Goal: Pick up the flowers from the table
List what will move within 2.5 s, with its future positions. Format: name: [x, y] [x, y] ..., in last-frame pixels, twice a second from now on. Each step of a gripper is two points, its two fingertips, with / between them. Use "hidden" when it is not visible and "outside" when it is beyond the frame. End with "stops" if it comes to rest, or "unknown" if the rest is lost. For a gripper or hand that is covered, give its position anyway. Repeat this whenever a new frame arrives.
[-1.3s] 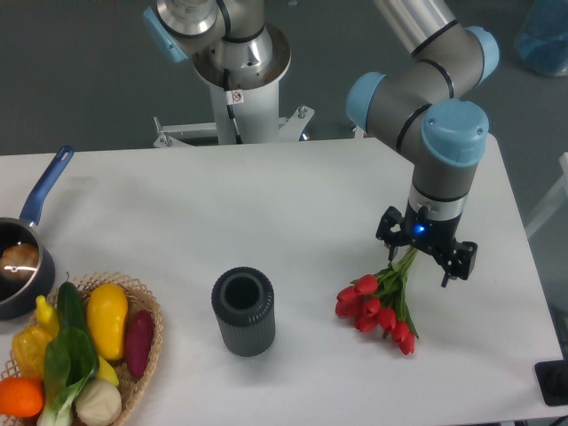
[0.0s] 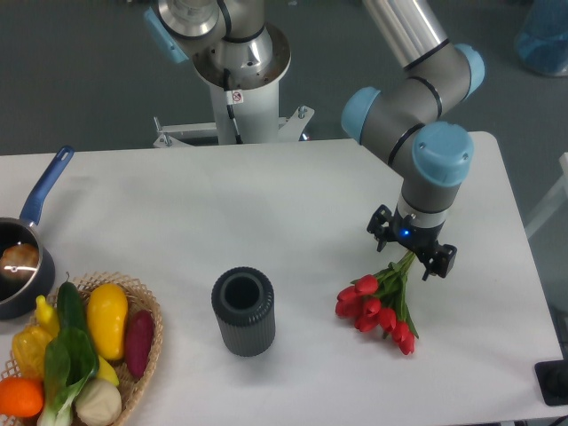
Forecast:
bunch of red tulips: [390, 293] [390, 293] [390, 293] [397, 294] [408, 297] [423, 298]
gripper: [424, 276]/[382, 250] [416, 278]/[377, 252] [410, 296]/[369, 271] [396, 287]/[389, 283] [397, 285]/[396, 284] [423, 291]/[423, 290]

